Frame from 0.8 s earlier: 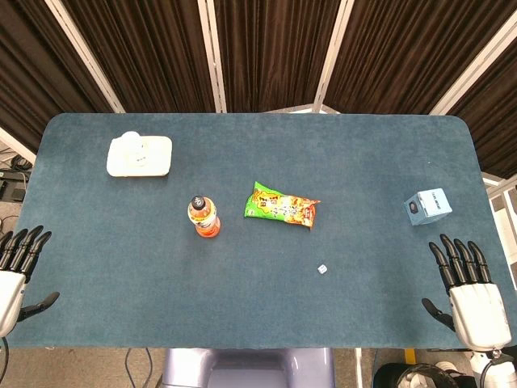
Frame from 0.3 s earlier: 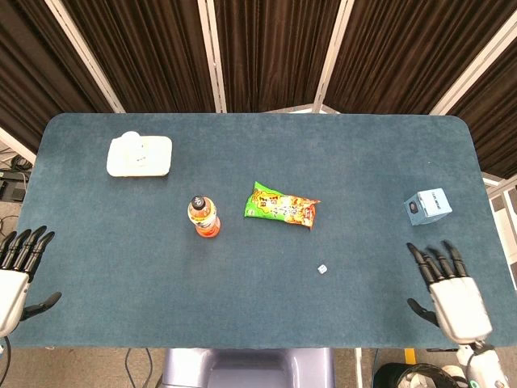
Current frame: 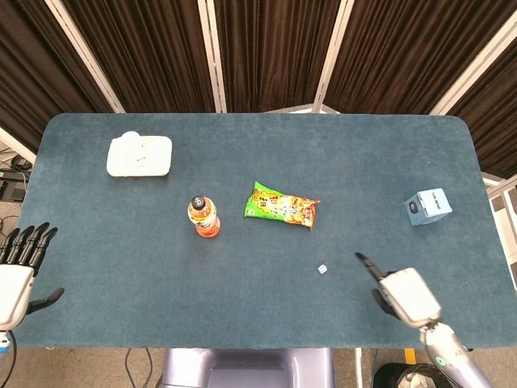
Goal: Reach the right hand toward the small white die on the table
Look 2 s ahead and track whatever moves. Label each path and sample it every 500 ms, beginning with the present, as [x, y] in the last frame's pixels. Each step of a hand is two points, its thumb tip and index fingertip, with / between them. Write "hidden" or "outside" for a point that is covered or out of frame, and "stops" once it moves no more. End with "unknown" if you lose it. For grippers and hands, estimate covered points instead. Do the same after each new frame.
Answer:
right robot hand: [374, 290]/[356, 254] [343, 293]/[321, 265] [346, 293]/[324, 266] [348, 292]/[328, 267] [350, 291]/[330, 268]

